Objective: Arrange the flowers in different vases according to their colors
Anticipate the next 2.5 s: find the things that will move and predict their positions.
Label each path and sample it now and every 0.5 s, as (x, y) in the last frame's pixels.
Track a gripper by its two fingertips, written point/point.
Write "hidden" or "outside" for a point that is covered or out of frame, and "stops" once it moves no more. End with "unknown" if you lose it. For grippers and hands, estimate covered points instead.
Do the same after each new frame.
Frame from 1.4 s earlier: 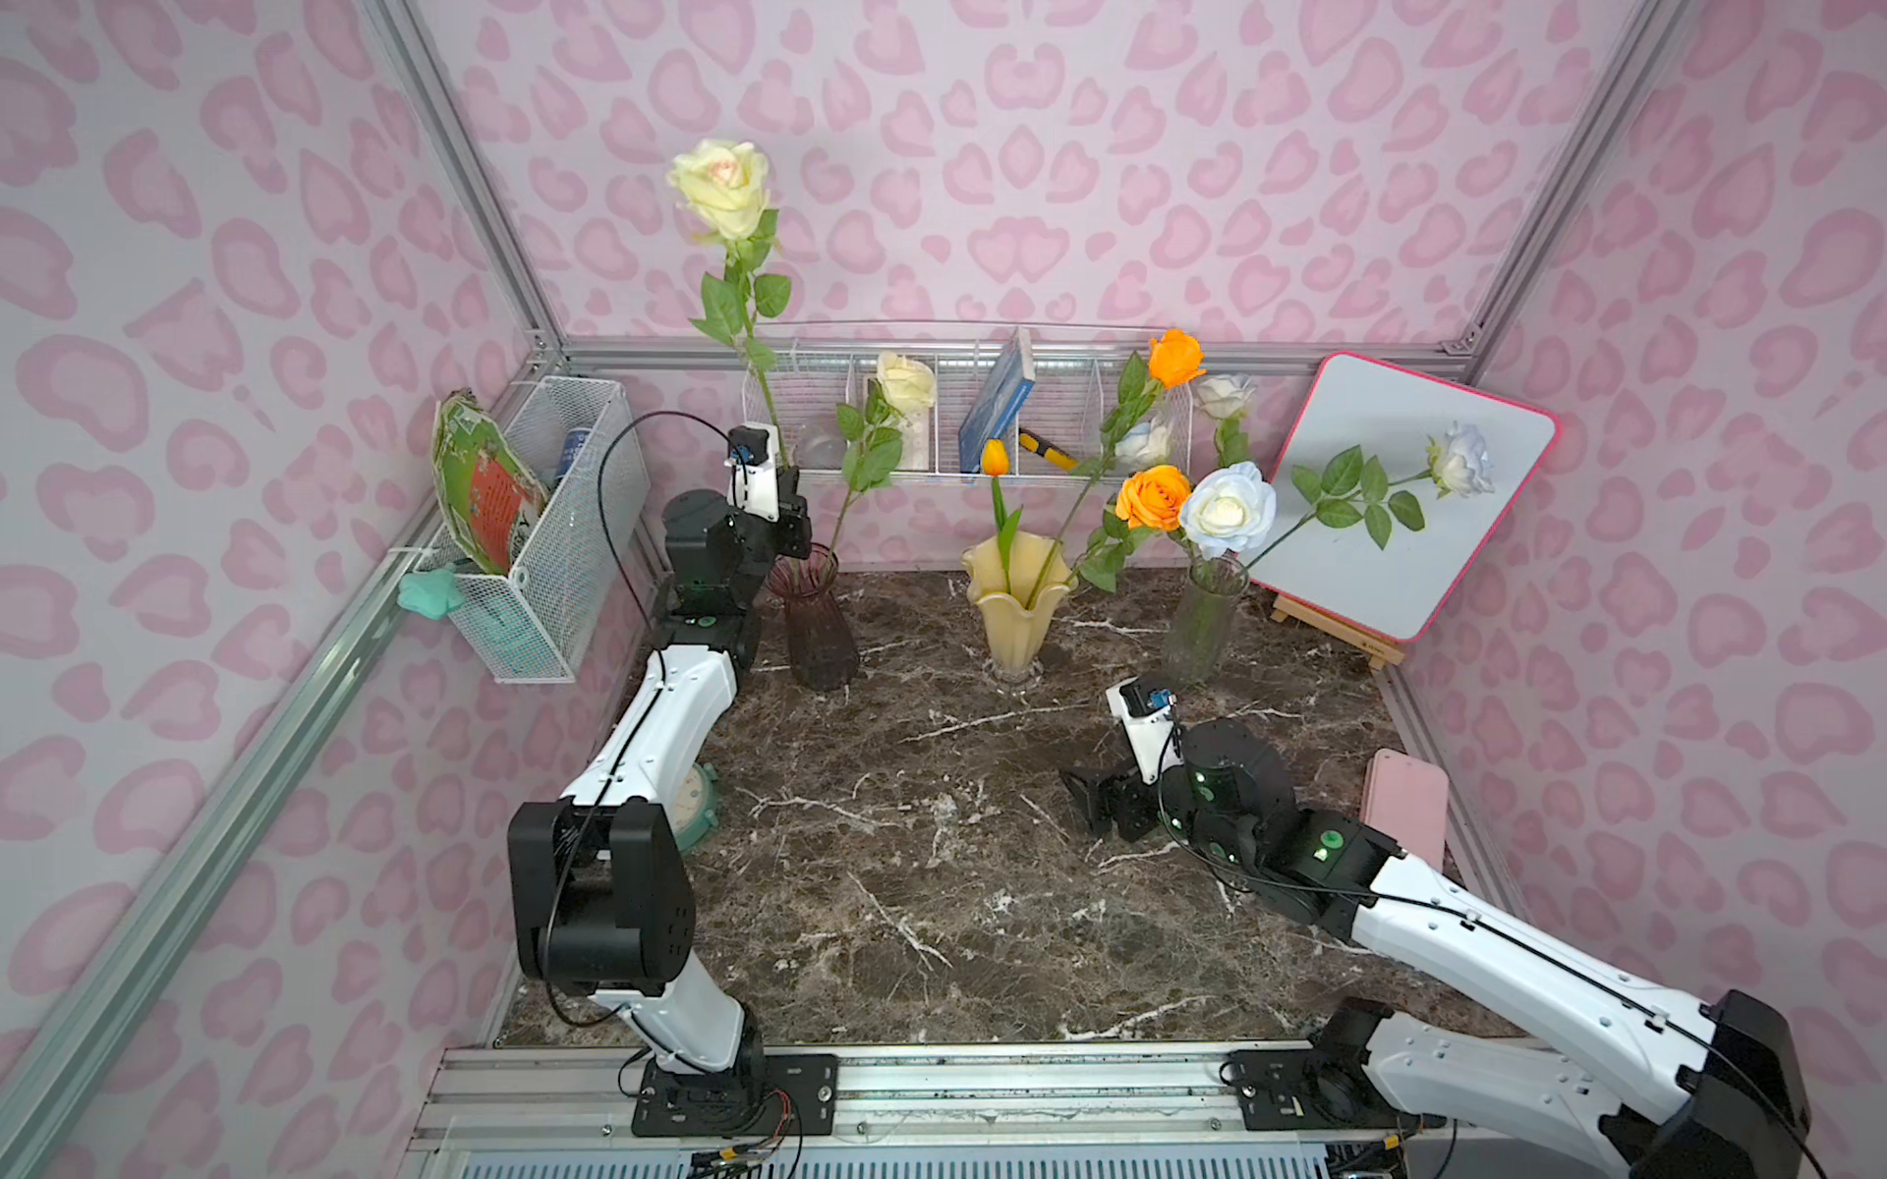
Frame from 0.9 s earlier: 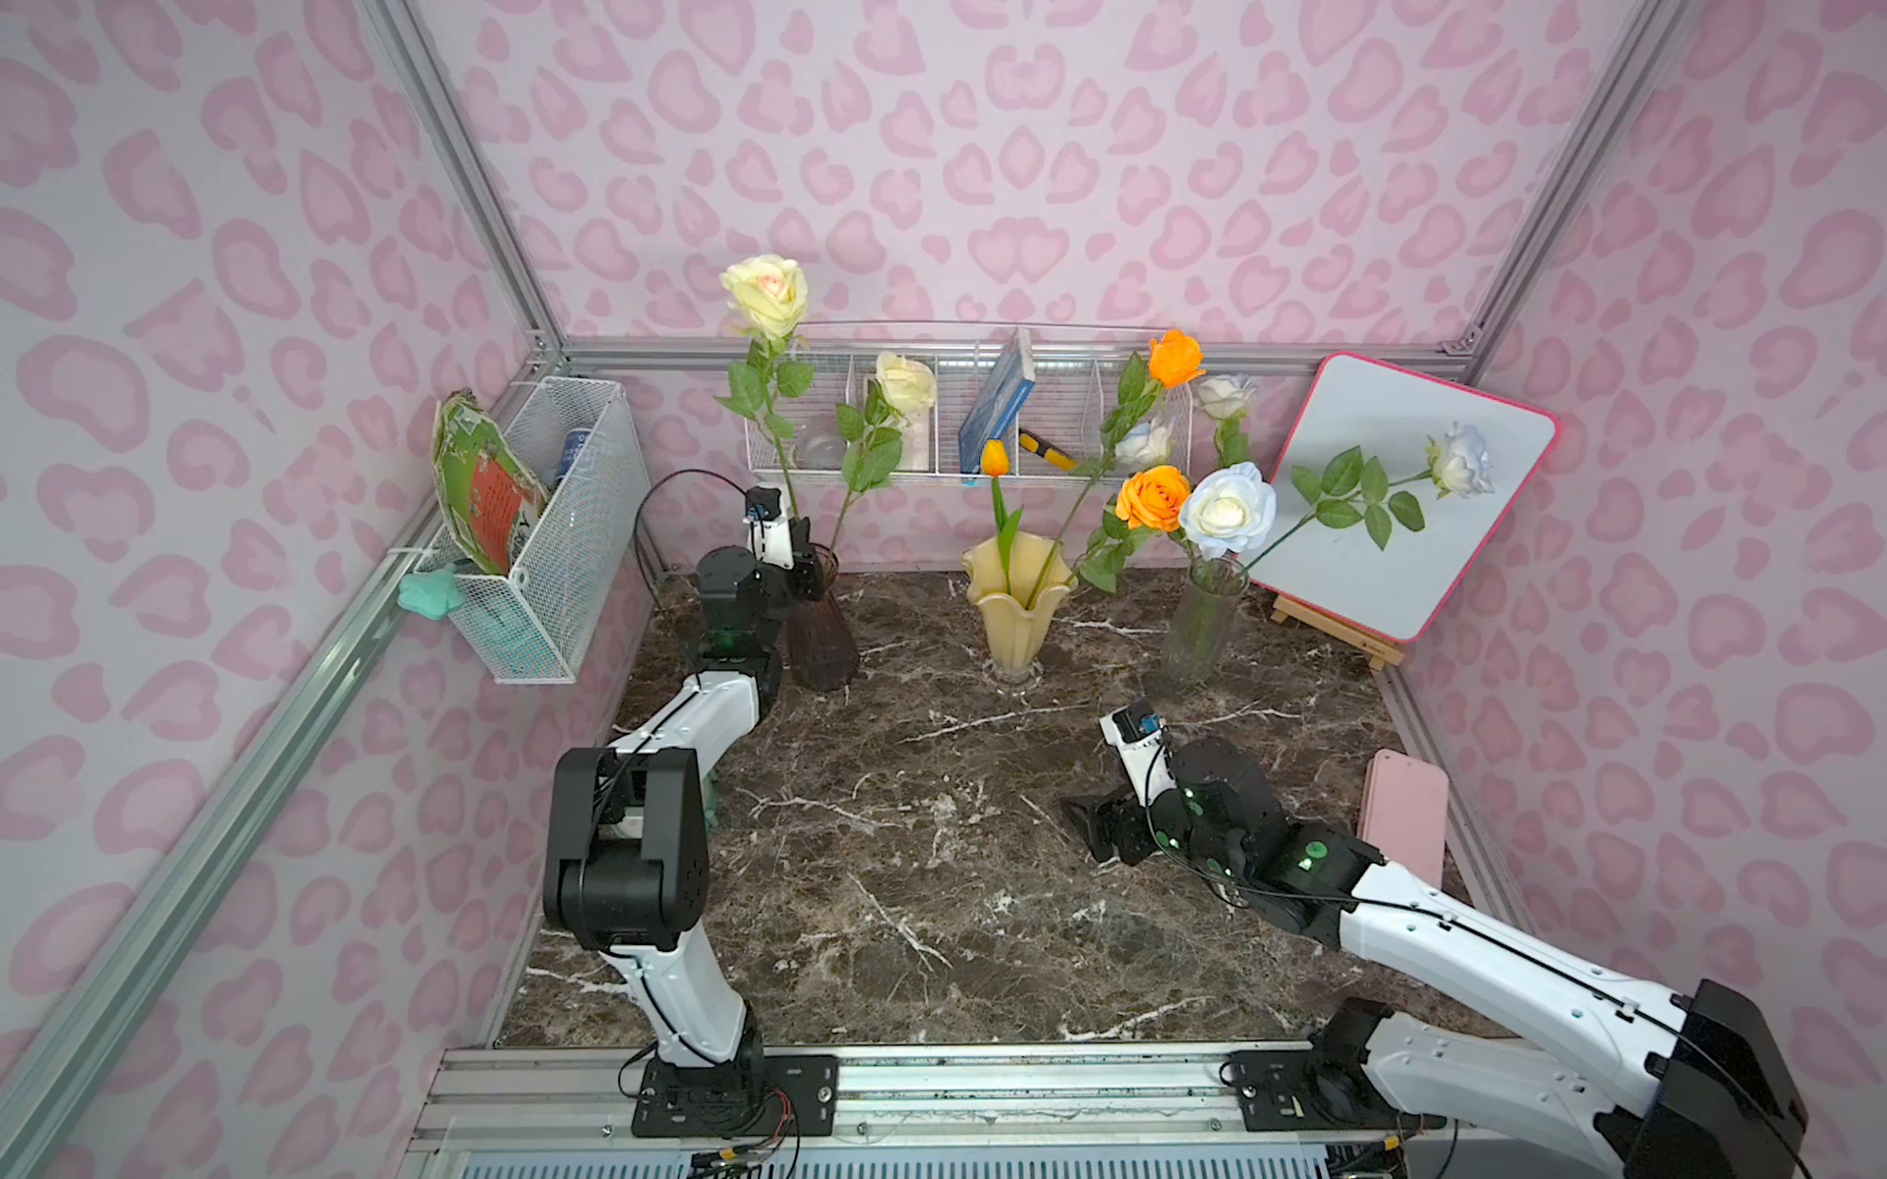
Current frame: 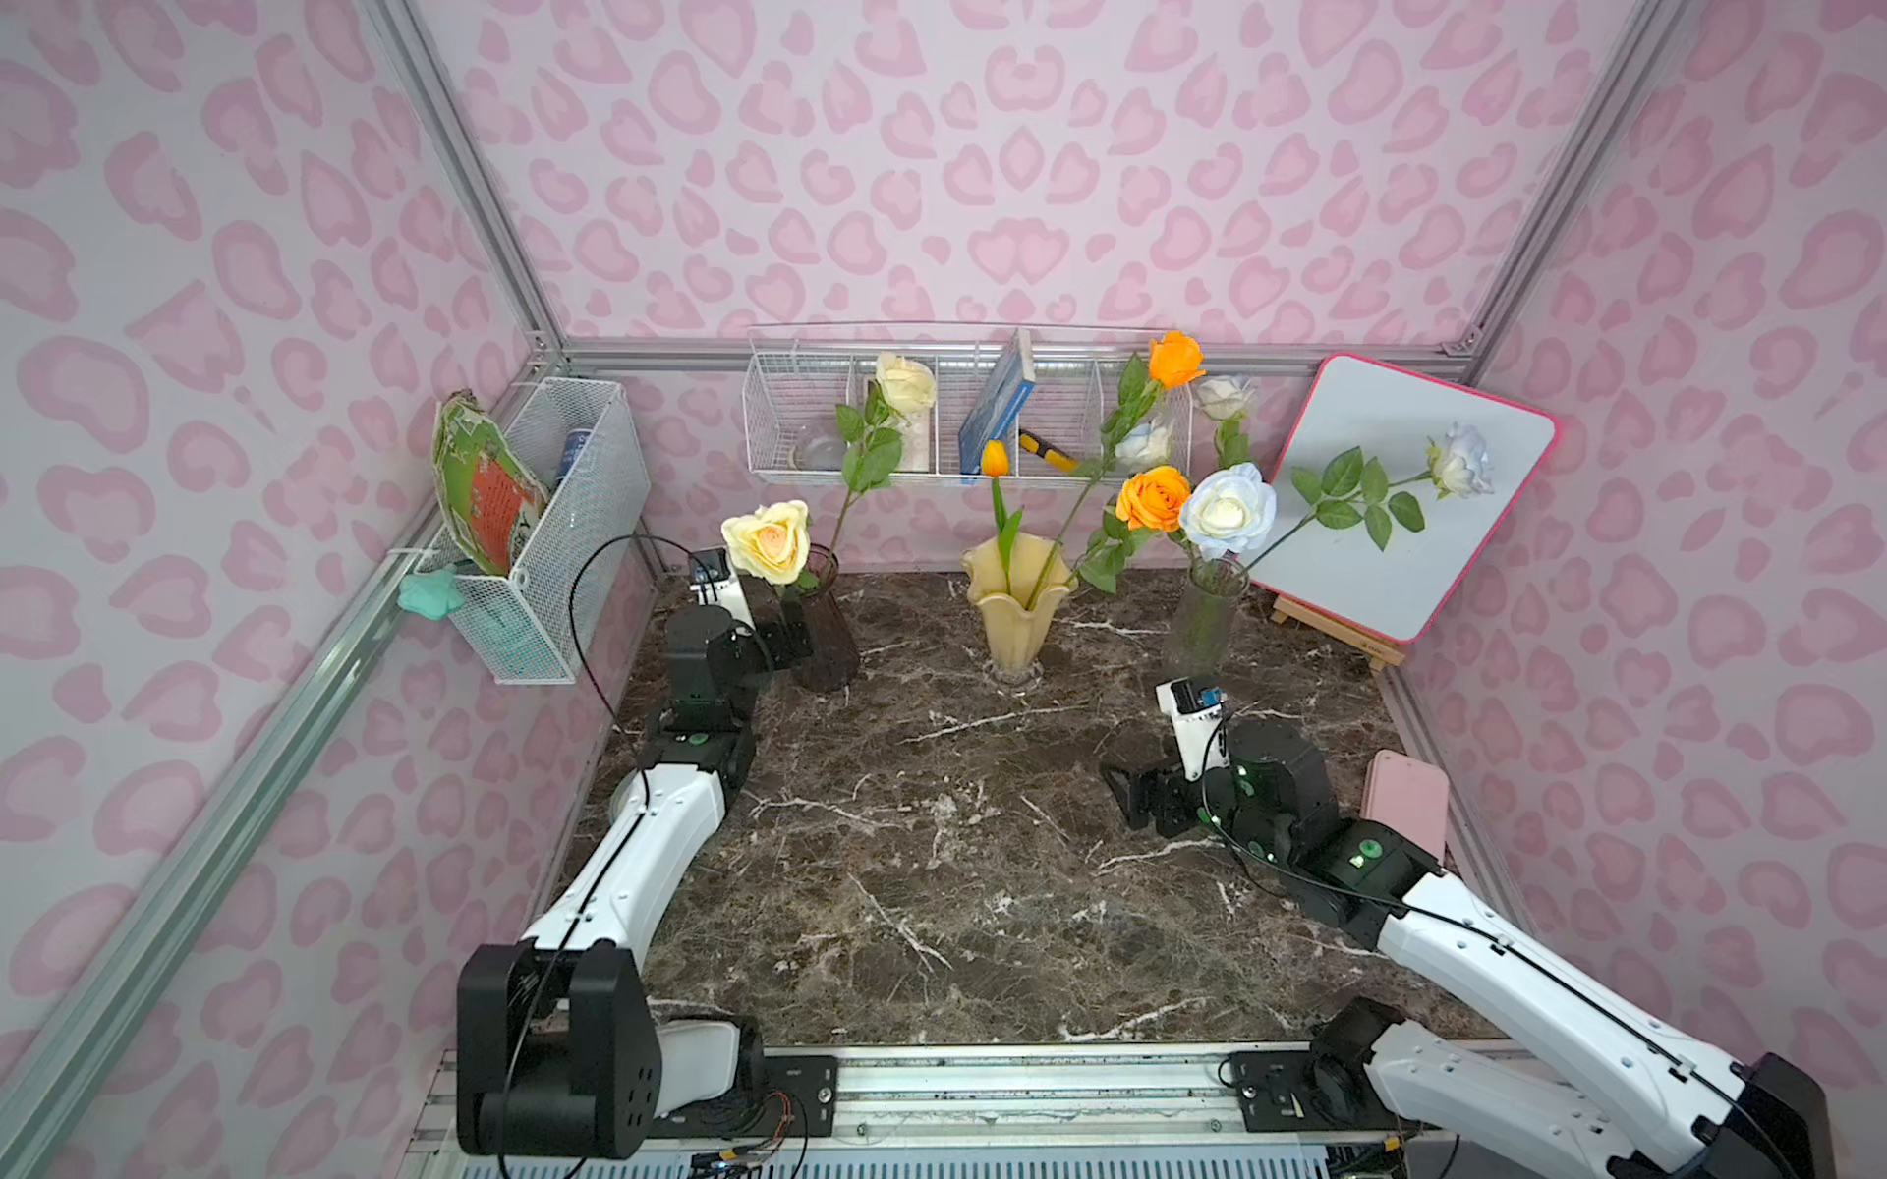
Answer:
robot's left gripper: (716, 601)/(795, 591) (694, 693)/(777, 670) (653, 787)/(733, 755) (676, 766)/(749, 737) (693, 741)/(763, 720) (699, 741)/(771, 721)
robot's right gripper: (1101, 767)/(1160, 744) (1148, 728)/(1222, 721) (1263, 729)/(1345, 746) (1299, 740)/(1384, 759) (1263, 736)/(1342, 745) (1270, 715)/(1350, 727)

